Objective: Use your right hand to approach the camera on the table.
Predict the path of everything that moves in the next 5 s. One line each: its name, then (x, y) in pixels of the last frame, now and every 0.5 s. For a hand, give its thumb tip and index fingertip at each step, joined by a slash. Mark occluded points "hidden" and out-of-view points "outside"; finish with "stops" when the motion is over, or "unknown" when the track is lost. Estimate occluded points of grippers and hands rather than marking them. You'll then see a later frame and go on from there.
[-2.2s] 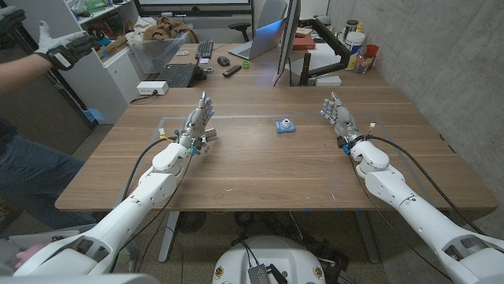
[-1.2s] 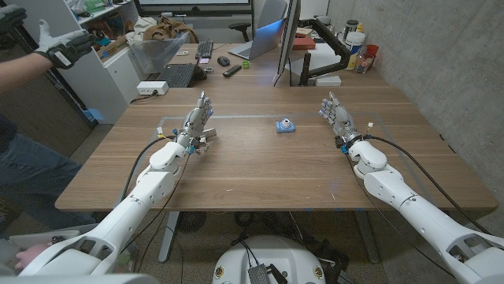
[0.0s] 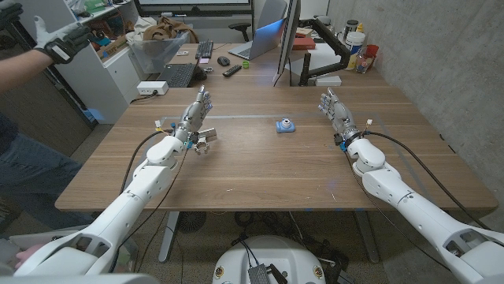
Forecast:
right robot hand: (328, 88)/(322, 95) (330, 87)/(323, 93) (329, 87)/(323, 91) (323, 86)/(318, 90) (317, 85)/(313, 88) (313, 83)/(310, 86) (309, 83)/(307, 85) (306, 82)/(304, 83) (303, 82)/(303, 80) (300, 83)/(300, 79) (295, 84)/(295, 78)
gloved human hand on the right: (36, 17)/(80, 23) (34, 16)/(78, 20) (32, 15)/(75, 18) (29, 15)/(71, 15) (29, 15)/(66, 13) (28, 15)/(62, 11) (27, 16)/(59, 9) (26, 16)/(56, 8) (25, 16)/(53, 6) (22, 17)/(49, 5) (21, 18)/(44, 5)

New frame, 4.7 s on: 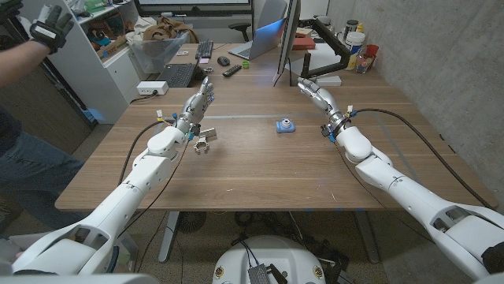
right robot hand: (298, 84)/(298, 78) (293, 85)/(293, 78) (287, 87)/(287, 79) (283, 88)/(283, 79) (279, 90)/(281, 80) (276, 93)/(278, 81) (274, 96)/(275, 83) (272, 99)/(273, 85) (270, 101)/(272, 87) (267, 104)/(270, 90) (266, 107)/(269, 93)
gloved human hand on the right: (21, 17)/(46, 5) (20, 19)/(43, 6) (20, 21)/(41, 6) (22, 23)/(42, 6) (23, 25)/(41, 8) (25, 27)/(42, 10) (28, 29)/(46, 12) (29, 31)/(49, 14) (32, 33)/(52, 18) (34, 34)/(55, 20) (33, 35)/(54, 21)

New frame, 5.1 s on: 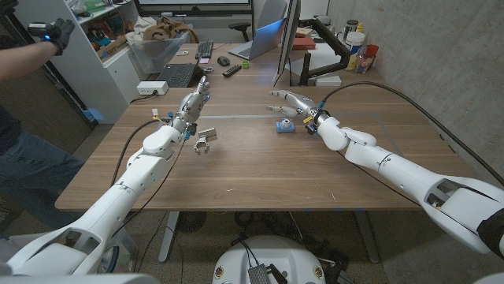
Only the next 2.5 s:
right robot hand: (266, 107)/(269, 93) (264, 110)/(267, 95) (262, 112)/(266, 97) (262, 114)/(265, 99) (262, 116)/(265, 102) (262, 118)/(264, 104)
gloved human hand on the right: (33, 35)/(54, 21) (33, 36)/(55, 22) (35, 38)/(59, 24) (39, 40)/(64, 28) (43, 42)/(67, 30) (44, 43)/(69, 32)

